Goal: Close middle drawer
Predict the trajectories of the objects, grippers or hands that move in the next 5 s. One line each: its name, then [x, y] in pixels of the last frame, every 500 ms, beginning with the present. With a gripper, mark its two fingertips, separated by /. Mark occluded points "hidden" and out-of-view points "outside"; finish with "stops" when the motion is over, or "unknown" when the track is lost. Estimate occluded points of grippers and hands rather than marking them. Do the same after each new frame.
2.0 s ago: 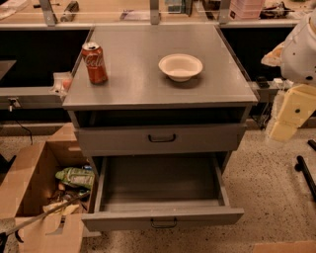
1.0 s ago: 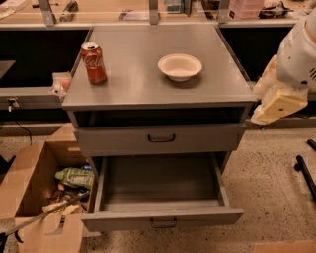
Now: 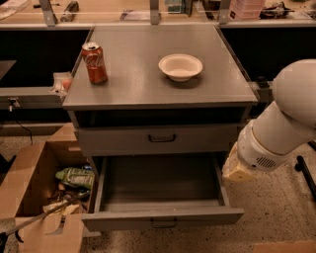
gray drawer with black handle: [162, 193] [162, 193] [162, 193] [162, 193] [162, 193] [162, 192] [162, 191] [161, 187] [161, 185] [161, 183] [161, 180]
robot gripper: [225, 178]/[224, 172] [219, 196]/[218, 191] [213, 215]/[212, 210] [207, 234]/[206, 230] [203, 238]/[202, 234] [199, 238]/[198, 235] [198, 229]/[197, 226] [198, 225]/[196, 222] [197, 223]/[196, 220] [197, 221]/[196, 218] [196, 217]/[195, 214]

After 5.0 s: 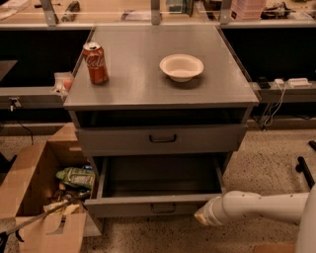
gray drawer with black handle: [161, 180] [161, 177] [161, 174] [161, 172] [160, 169] [160, 166] [159, 165] [159, 163] [159, 162] stops
robot gripper: [196, 217]/[195, 214] [195, 212]/[193, 209] [195, 209]/[193, 206] [193, 204]/[192, 201] [192, 200]/[190, 197] [190, 197]/[188, 194] [188, 195]/[187, 192] [187, 193]/[186, 190] [187, 193]/[186, 189] [186, 190]/[184, 187] [186, 189]/[184, 186]

